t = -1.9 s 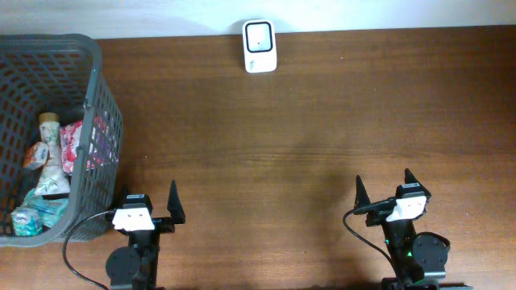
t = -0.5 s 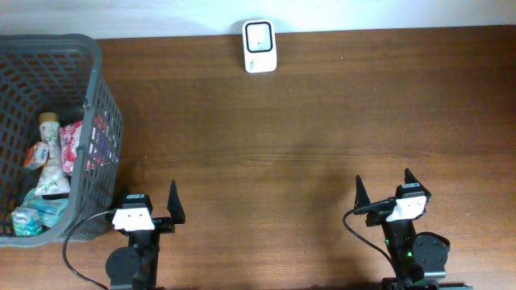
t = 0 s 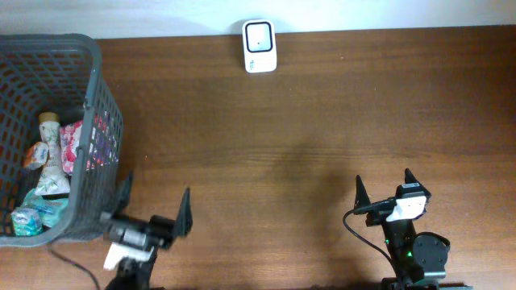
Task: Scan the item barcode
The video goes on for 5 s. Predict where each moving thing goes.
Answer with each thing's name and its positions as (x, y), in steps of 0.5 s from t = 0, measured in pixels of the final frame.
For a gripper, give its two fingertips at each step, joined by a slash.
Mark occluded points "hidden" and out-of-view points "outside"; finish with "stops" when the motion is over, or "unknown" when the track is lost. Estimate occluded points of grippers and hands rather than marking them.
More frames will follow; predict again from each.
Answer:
red and purple soft pack: (83, 145) (83, 145) (83, 145) (84, 146) (84, 146) (113, 135) (184, 106) (255, 77) (290, 139) stops
left gripper: (131, 172)/(188, 187) (74, 129)/(152, 141) (153, 72)/(153, 110) (122, 94)/(121, 126) (91, 116)/(89, 143) (102, 117)/(100, 142) (176, 89)/(176, 115) (250, 60)/(252, 87) (310, 129)/(306, 147) outside (56, 122)/(56, 139)

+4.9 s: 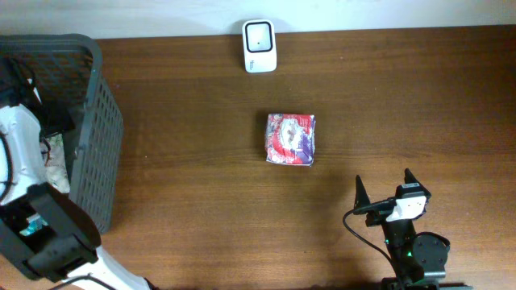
small orange packet: hidden hidden (63, 36) (220, 115) (257, 128) (258, 127) (258, 127) (258, 127) (258, 127) (258, 127) hidden
white tube with gold cap: (52, 155) (45, 157) (44, 158) (44, 158) (44, 158) hidden hidden hidden (43, 135) (34, 79) (270, 113)
left gripper: (58, 119)/(58, 135) (50, 133)/(48, 155) (53, 37)/(74, 55) (224, 108)/(225, 123) (263, 105)/(260, 124) (127, 59)/(136, 87) (80, 78)/(87, 104) (63, 115)/(65, 136) (44, 121)/(45, 140) (20, 81)/(27, 105) (272, 93)/(271, 116)

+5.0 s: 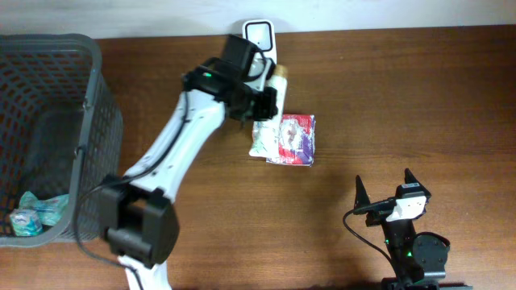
red and purple soft pack: (290, 139) (288, 139) (296, 141) (303, 142) stops
white tube with gold cap: (270, 113) (249, 125) (259, 134) (268, 141) stops
teal wipes pouch: (44, 207) (44, 207) (44, 207) (44, 207) hidden hidden hidden hidden (80, 107) (193, 92) (229, 130)
left gripper: (272, 93)/(271, 116) (258, 111)/(256, 129) (271, 111)/(269, 131) (267, 114)/(265, 135) (190, 130)/(187, 151) (114, 145)/(108, 166) (55, 145)/(50, 167) (25, 123)/(21, 144) (75, 88)/(74, 112) (181, 54)/(182, 82) (189, 43)/(191, 74)

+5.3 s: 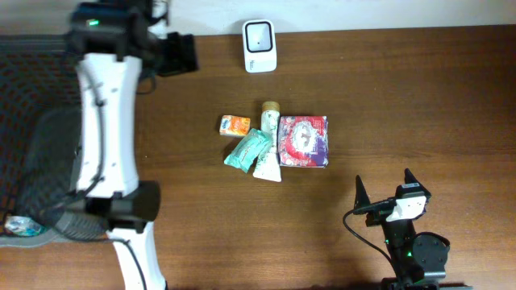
small teal tissue packet: (23, 226) (23, 226) hidden (36, 213) (36, 211) (33, 210) (34, 210) (37, 210) (20, 142) (134, 86) (219, 144)
left gripper: (193, 37)/(196, 69) (76, 111)/(68, 138) (53, 171)/(43, 192) (47, 193)/(40, 211) (47, 189)/(38, 210) (44, 180)/(34, 206) (46, 182)/(36, 208) (51, 189)/(40, 212) (21, 133)/(27, 150) (129, 81)/(138, 102) (231, 125)/(228, 147)

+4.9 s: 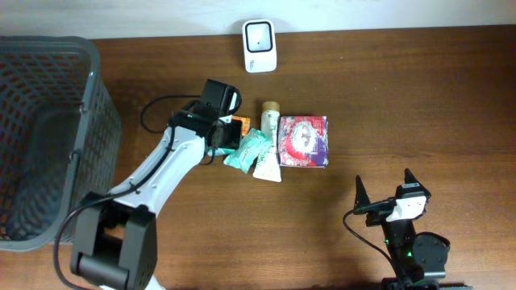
red and purple soft pack: (303, 142) (303, 142) (303, 142) (303, 142) (321, 128) (364, 145) (327, 143) (323, 135) (311, 92) (356, 108) (363, 113)
left gripper: (234, 129)/(230, 150) (213, 97)/(213, 127) stops
right gripper: (358, 176)/(407, 169) (358, 176)/(407, 169) (339, 146)/(368, 149) (320, 117)/(329, 129) (334, 126)/(340, 132) (357, 138)/(369, 141) (311, 123)/(327, 127) (334, 125)/(342, 132) (317, 78)/(325, 84) (318, 69)/(333, 81) (337, 98)/(350, 104)

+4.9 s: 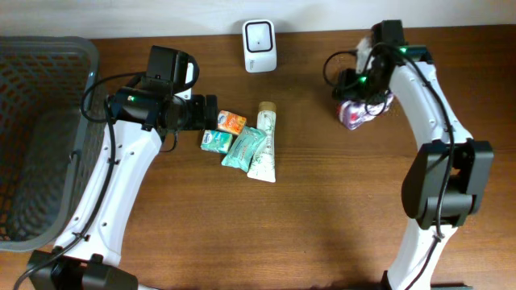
red and purple soft pack: (364, 107) (357, 135) (349, 164) (321, 146) (307, 132) (344, 144) (353, 147) (320, 139) (301, 129) (303, 118) (316, 141)
right gripper: (337, 93)/(350, 100) (335, 117)/(351, 121) (333, 140)/(352, 143) (308, 137)/(324, 138) (300, 130)/(310, 134) (345, 135)/(367, 146) (359, 140)/(383, 155) (325, 142)/(338, 162) (305, 138)/(314, 158) (305, 124)/(320, 142) (327, 147)/(336, 150)

